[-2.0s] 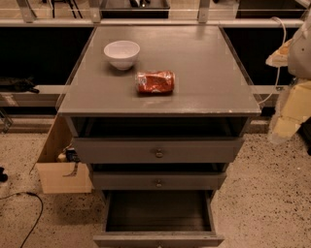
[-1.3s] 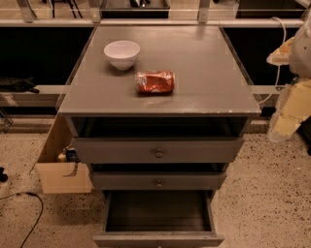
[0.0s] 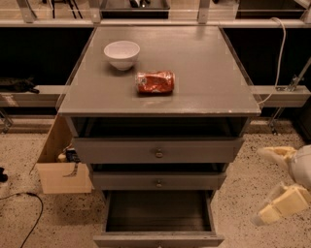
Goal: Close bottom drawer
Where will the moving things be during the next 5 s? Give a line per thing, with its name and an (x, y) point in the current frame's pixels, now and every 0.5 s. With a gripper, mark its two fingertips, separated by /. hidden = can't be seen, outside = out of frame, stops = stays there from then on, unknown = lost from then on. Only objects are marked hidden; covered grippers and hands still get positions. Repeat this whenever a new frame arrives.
robot gripper with yellow fingers: (259, 151)/(255, 221) (253, 154)/(238, 219) (236, 179)/(202, 232) (235, 181)/(198, 231) (220, 194)/(185, 239) (213, 216)/(182, 244) (205, 239)/(179, 246) (211, 232)/(180, 244) (216, 226)/(181, 240) (220, 222)/(181, 238) (220, 224)/(181, 239)

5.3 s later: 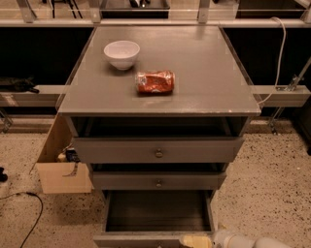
robot gripper with yellow fingers: (220, 225)/(181, 239) (212, 230)/(179, 244) (205, 235)/(177, 246) (207, 233)/(176, 246) (206, 230)/(176, 246) (206, 228)/(177, 246) (207, 226)/(177, 246) (208, 225)/(179, 246) (214, 225)/(185, 246) (215, 227)/(189, 246) (207, 228)/(187, 246)

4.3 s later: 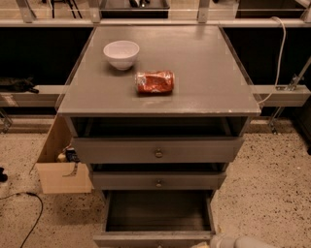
robot gripper with yellow fingers: (218, 227)/(190, 246) (209, 228)/(188, 246) (204, 229)/(187, 246) (203, 234)/(188, 246) (208, 243)/(190, 246) (207, 243)/(190, 246) outside outside outside outside outside

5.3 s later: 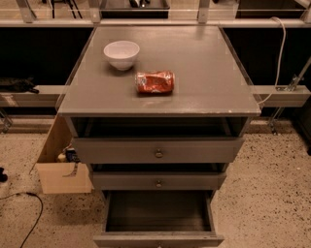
gray wooden drawer: (159, 220) (159, 220) (159, 220) (159, 220) (159, 220) (159, 219) (159, 217) (159, 212) (158, 207) (158, 203) (158, 199)
robot gripper with yellow fingers: outside outside outside outside outside (184, 244)/(187, 246) (184, 240)/(188, 246) (182, 234)/(186, 246) (179, 227)/(184, 240) (175, 219)/(181, 232) (174, 213)/(179, 226)

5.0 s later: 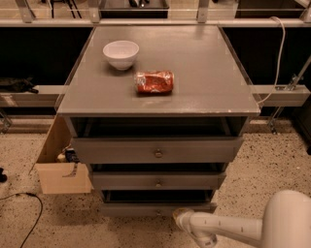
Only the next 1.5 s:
robot gripper with yellow fingers: (174, 213)/(179, 226) (173, 207)/(178, 221) (176, 204)/(179, 217) (177, 206)/(180, 220)

